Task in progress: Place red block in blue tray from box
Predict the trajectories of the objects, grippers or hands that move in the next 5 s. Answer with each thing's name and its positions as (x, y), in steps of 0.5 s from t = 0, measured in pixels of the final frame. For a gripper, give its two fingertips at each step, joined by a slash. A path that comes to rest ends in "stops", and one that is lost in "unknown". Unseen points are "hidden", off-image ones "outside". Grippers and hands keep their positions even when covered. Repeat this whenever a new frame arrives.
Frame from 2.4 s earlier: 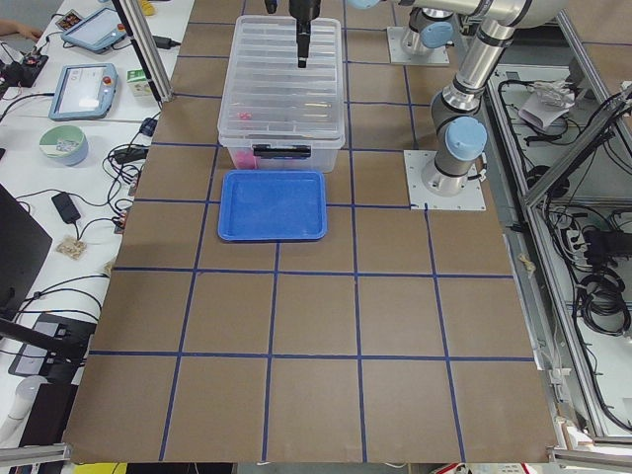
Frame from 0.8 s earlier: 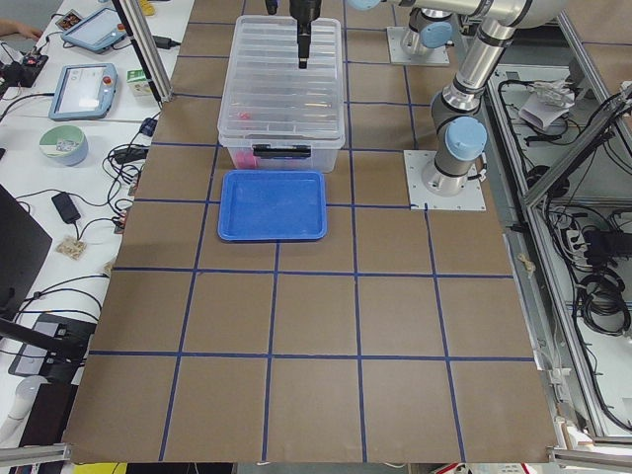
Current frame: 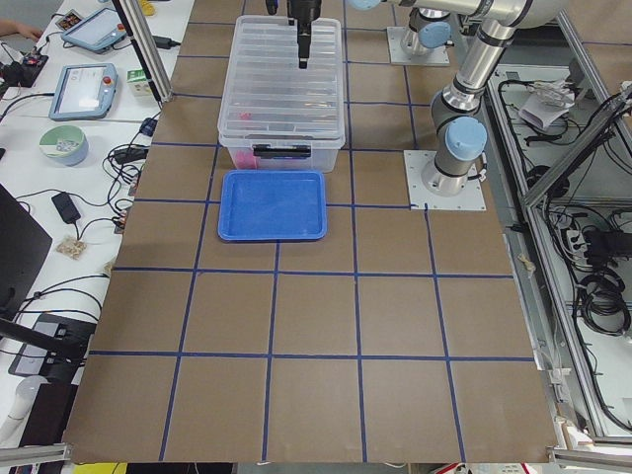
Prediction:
clear plastic box lid: (283, 75) (285, 63) (286, 50) (286, 41) stops
robot's left gripper: (303, 69)/(302, 49) (303, 69)/(302, 49) (302, 69)/(302, 49) (303, 69)/(302, 49) (302, 69)/(302, 50) (300, 70)/(300, 51) (298, 83)/(298, 64) (290, 117)/(291, 98) (292, 134)/(291, 115) (295, 140)/(294, 121) (296, 145)/(295, 126)
robot's right gripper: (291, 29)/(292, 15) (290, 26)/(291, 10) (289, 16)/(289, 1) (291, 4)/outside (291, 1)/outside outside outside outside outside stops

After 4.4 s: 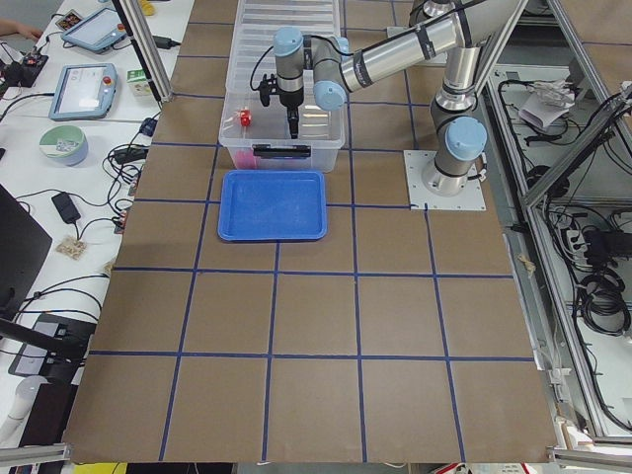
robot's left gripper: (294, 139)/(293, 120) (296, 144)/(295, 126) (296, 148)/(294, 129) (290, 151)/(289, 133) (287, 154)/(287, 136) (288, 157)/(287, 138) (288, 157)/(287, 142) (286, 156)/(286, 142) (286, 153)/(285, 146) (285, 143)/(285, 136) (281, 124)/(280, 116)

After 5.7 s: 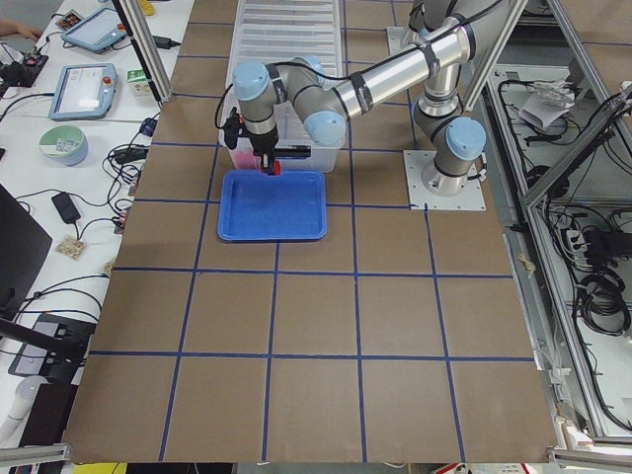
clear plastic box lid: (286, 37) (286, 37) (286, 37) (286, 37) (286, 37) (286, 39) (286, 47) (284, 62) (283, 74) stops
red block: (272, 168) (275, 185) (279, 202) (282, 215) stops
robot's left gripper: (272, 172)/(273, 163) (281, 215)/(280, 206) (284, 220)/(283, 211) (270, 209)/(268, 184) (262, 133)/(264, 112) (280, 85)/(285, 67) (280, 78)/(283, 59) stops
robot's right gripper: outside outside outside outside outside outside (299, 5)/outside (300, 16)/(300, 4) (298, 24)/(298, 12) (293, 18)/(293, 5) outside

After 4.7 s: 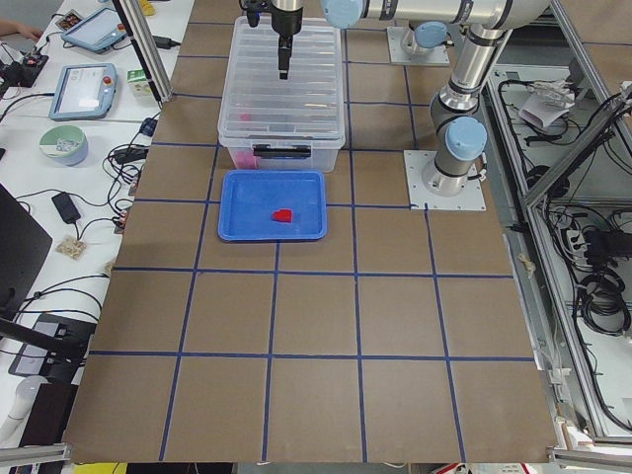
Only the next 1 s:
robot's right gripper: (291, 6)/outside outside outside

